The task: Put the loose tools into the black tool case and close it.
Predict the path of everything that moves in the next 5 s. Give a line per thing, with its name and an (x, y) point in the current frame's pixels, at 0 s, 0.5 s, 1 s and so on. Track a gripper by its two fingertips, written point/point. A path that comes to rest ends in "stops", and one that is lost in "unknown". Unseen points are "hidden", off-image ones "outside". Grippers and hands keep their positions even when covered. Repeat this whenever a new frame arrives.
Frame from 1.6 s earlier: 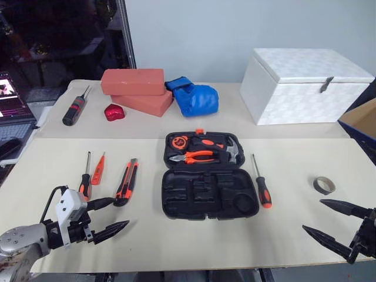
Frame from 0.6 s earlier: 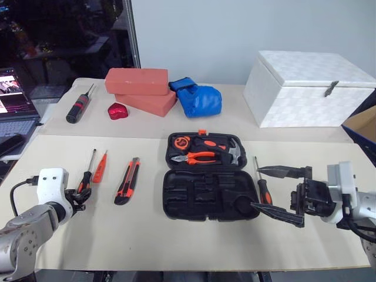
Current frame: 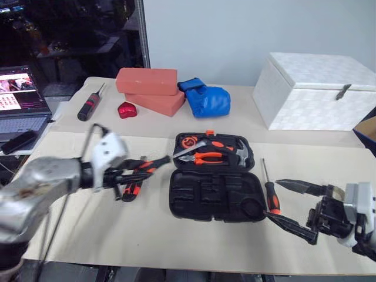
black tool case: (214, 178) (212, 177) (211, 175) (210, 175) (210, 175) (210, 175) (207, 174) (198, 173) (191, 173) stops
black and orange screwdriver: (167, 159) (178, 164) (190, 170) (197, 173) (197, 174) (198, 174) (196, 175) (186, 174) (179, 174) stops
black and orange screwdriver: (269, 187) (268, 187) (266, 187) (266, 186) (266, 186) (266, 187) (265, 183) (259, 171) (254, 170) (256, 173) (262, 174)
orange voltage tester pen: (109, 164) hidden hidden hidden (106, 165) (106, 165) (106, 165) hidden hidden hidden (98, 167)
orange and black utility knife: (133, 179) (133, 179) (132, 179) (132, 179) (132, 179) (132, 179) (130, 180) (127, 181) stops
black tape roll: (333, 193) (331, 193) (330, 192) (330, 192) (330, 192) (331, 192) (330, 192) (324, 188) (319, 185) hidden hidden
left gripper: (149, 163)/(152, 174) (163, 165)/(165, 175) (177, 167)/(178, 176) (197, 171)/(197, 175) (199, 169)/(198, 173) (197, 169)/(198, 183) (187, 169)/(192, 200) (168, 173)/(174, 203) (153, 177)/(159, 206) (158, 175)/(164, 204) (163, 171)/(169, 202)
right gripper: (276, 181)/(264, 212) (281, 181)/(267, 212) (285, 181)/(270, 212) (289, 180)/(272, 211) (289, 180)/(271, 207) (289, 184)/(268, 198) (279, 184)/(260, 190) (269, 168)/(257, 175) (264, 164)/(260, 170) (267, 170)/(258, 179) (273, 175)/(260, 185)

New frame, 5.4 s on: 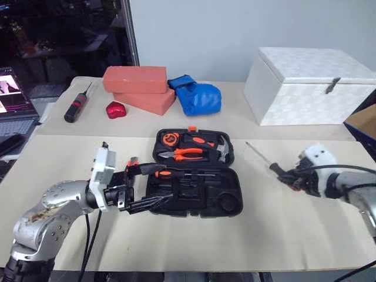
black tool case: (193, 173) (192, 174) (195, 175) (196, 176) stops
black and orange screwdriver: (182, 175) (180, 174) (183, 176) (184, 176) (184, 176) (184, 176) (185, 176) (191, 177) (187, 176) stops
black and orange screwdriver: (276, 168) (233, 162) (215, 179) (207, 185) (207, 185) (207, 186) (208, 186) stops
orange voltage tester pen: hidden (97, 167) (99, 167) (100, 167) (101, 167) (100, 166) (108, 166) (156, 167) (179, 184) (183, 189) (179, 189)
black tape roll: hidden (321, 186) hidden hidden hidden hidden hidden (335, 197) (330, 192) stops
left gripper: (167, 166)/(173, 195) (148, 179)/(152, 209) (142, 179)/(147, 210) (133, 177)/(141, 203) (115, 172)/(130, 188) (90, 166)/(113, 171) (103, 168)/(110, 170) (145, 164)/(147, 173) (172, 179)/(173, 187) (175, 183)/(176, 192) (171, 182)/(175, 196)
right gripper: (284, 173)/(277, 178) (243, 161)/(240, 171) (228, 173)/(227, 184) (216, 175)/(218, 187) (211, 173)/(211, 182) (211, 166)/(207, 179) (220, 161)/(213, 191) (247, 173)/(237, 205) (264, 182)/(253, 216) stops

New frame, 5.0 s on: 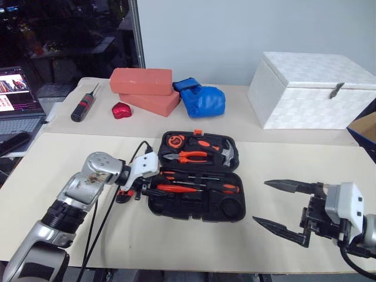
orange and black utility knife: (130, 180) (130, 180) (130, 180) (130, 180) (130, 180) (131, 180) (132, 179) (132, 179) (133, 178) (137, 164) (170, 180)
left gripper: (171, 182)/(175, 196) (176, 184)/(178, 192) (179, 184)/(179, 189) (181, 182)/(180, 186) (175, 187)/(175, 192) (181, 182)/(181, 186) (187, 177)/(186, 180) (171, 167)/(174, 170) (134, 181)/(152, 181) (132, 165)/(146, 171) (162, 177)/(167, 191)
right gripper: (264, 183)/(252, 216) (263, 182)/(252, 215) (263, 183)/(252, 216) (263, 184)/(252, 216) (263, 182)/(251, 214) (262, 183)/(251, 216) (262, 184)/(251, 217) (259, 183)/(249, 217) (251, 178)/(243, 211) (255, 180)/(247, 214) (271, 186)/(264, 222)

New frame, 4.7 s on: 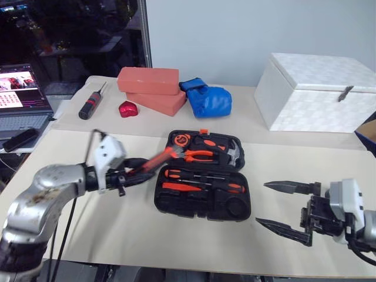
orange and black utility knife: (154, 163) (180, 192) (192, 202) stops
left gripper: (149, 160)/(154, 174) (170, 188)/(175, 202) (181, 197)/(184, 210) (195, 188)/(194, 210) (191, 194)/(191, 202) (199, 189)/(198, 202) (211, 181)/(209, 205) (222, 174)/(219, 207) (220, 173)/(217, 207) (218, 173)/(216, 206) (216, 172)/(214, 206)
right gripper: (263, 184)/(256, 219) (276, 187)/(269, 224) (280, 185)/(275, 224) (277, 184)/(273, 222) (275, 182)/(270, 219) (295, 184)/(284, 213) (322, 187)/(303, 206) (341, 182)/(317, 194) (340, 180)/(320, 192) (339, 177)/(324, 191) (331, 174)/(323, 190)

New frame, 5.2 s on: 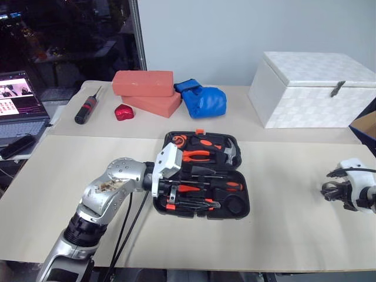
black tool case: (202, 176) (202, 176) (202, 176) (204, 177) (203, 176) (203, 167) (203, 157) (203, 162) (199, 192) (199, 192) (191, 161)
black and orange screwdriver: (192, 175) (192, 175) (192, 175) (194, 176) (192, 175) (192, 171) (192, 165) (190, 166) hidden hidden hidden
black and orange screwdriver: (213, 184) (213, 184) (213, 184) (216, 186) (214, 185) (213, 180) (213, 173) (211, 174) hidden hidden hidden
orange voltage tester pen: (183, 187) (183, 187) (183, 187) (185, 189) (183, 188) (183, 183) (183, 177) (182, 177) hidden hidden hidden
orange and black utility knife: (193, 203) (193, 203) (193, 203) (195, 205) (193, 204) (193, 198) (193, 192) (191, 193) hidden hidden hidden
black tape roll: (332, 190) (249, 187) (242, 201) (239, 207) (237, 207) (236, 200) (236, 192) (234, 194) hidden hidden hidden
left gripper: (216, 172)/(214, 206) (187, 176)/(189, 208) (185, 175)/(187, 207) (183, 173)/(186, 204) (163, 143)/(177, 150) (159, 133)/(171, 134) (160, 129)/(167, 131) (152, 135)/(155, 139) (108, 165)/(113, 173) (152, 186)/(153, 189) (172, 169)/(173, 173)
right gripper: (327, 175)/(321, 192) (245, 192)/(243, 198) (241, 203)/(237, 211) (237, 205)/(237, 219) (239, 160)/(239, 166) (241, 142)/(241, 146) (244, 133)/(243, 137) (251, 146)/(249, 150) (265, 199)/(260, 208) (231, 231)/(230, 234) (224, 165)/(224, 168)

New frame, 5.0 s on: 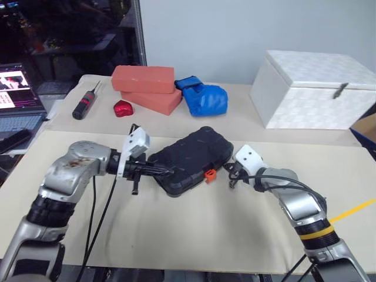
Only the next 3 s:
left gripper: (172, 169)/(173, 173) (178, 170)/(178, 174) (180, 170)/(180, 174) (183, 170)/(183, 174) (183, 170)/(183, 175) (170, 174)/(173, 183) (154, 178)/(162, 194)
right gripper: (224, 165)/(224, 168) (214, 179)/(213, 181) (207, 180)/(207, 183) (209, 177)/(209, 180) (208, 174)/(208, 177) (228, 177)/(224, 186) (253, 180)/(244, 197)

